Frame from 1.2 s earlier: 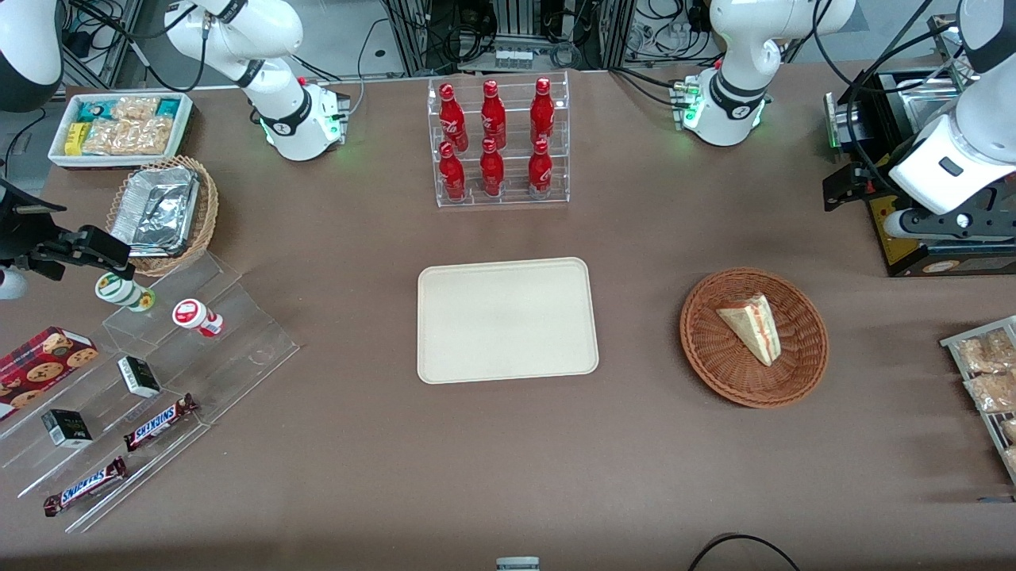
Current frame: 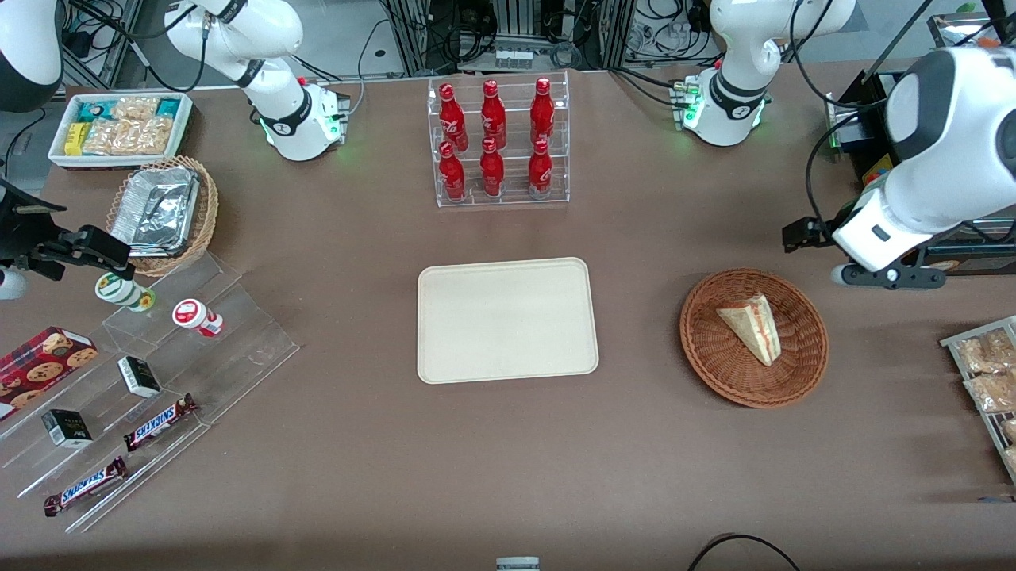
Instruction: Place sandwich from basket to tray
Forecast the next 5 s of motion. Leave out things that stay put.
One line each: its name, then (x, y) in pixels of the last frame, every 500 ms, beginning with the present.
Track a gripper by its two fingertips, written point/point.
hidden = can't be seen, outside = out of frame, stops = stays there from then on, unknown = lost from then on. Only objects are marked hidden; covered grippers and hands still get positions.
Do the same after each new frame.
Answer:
triangular sandwich: (752, 327) (752, 327) (752, 327) (752, 327) (752, 327) (752, 327) (752, 327) (742, 325) (718, 322) (652, 323) (588, 322)
gripper: (789, 247)/(845, 249) (763, 277)/(812, 279) (752, 297)/(799, 297) (745, 318)/(785, 300) (744, 323)/(779, 300) (737, 324)/(769, 301) (737, 322)/(759, 306) (743, 312)/(753, 306) (713, 305)/(720, 302) (646, 300)/(654, 299) (578, 301)/(586, 299)

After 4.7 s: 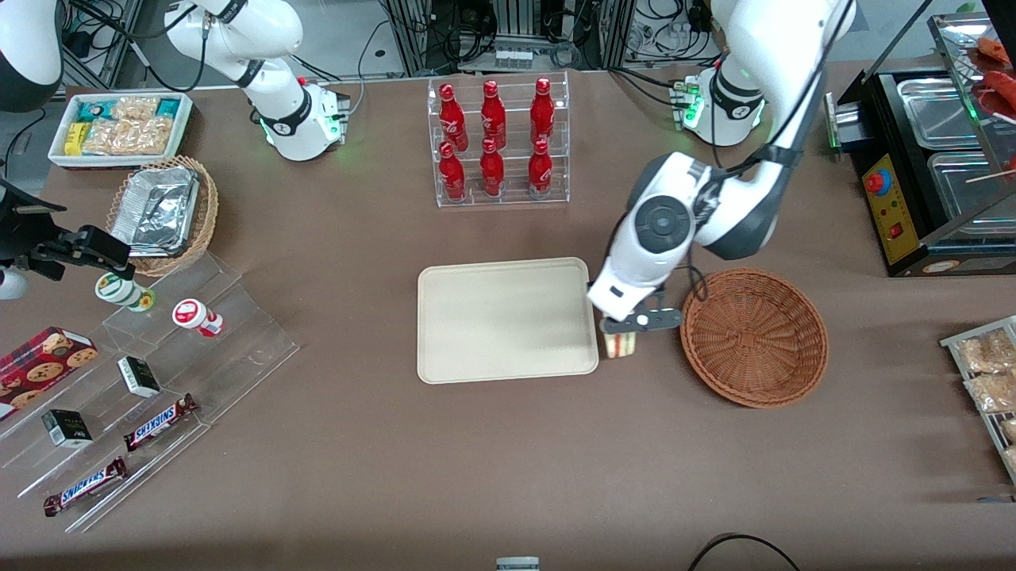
triangular sandwich: (621, 324) (564, 322) (521, 322) (510, 319) stops
gripper: (614, 300)/(622, 299) (555, 303)/(563, 302) (514, 303)/(521, 302) (503, 301)/(511, 300) (505, 302)/(512, 300) (491, 306)/(521, 300) (481, 301)/(526, 292) (522, 317)/(571, 310) (609, 326)/(661, 321) (718, 310)/(774, 312) (764, 262)/(822, 266)

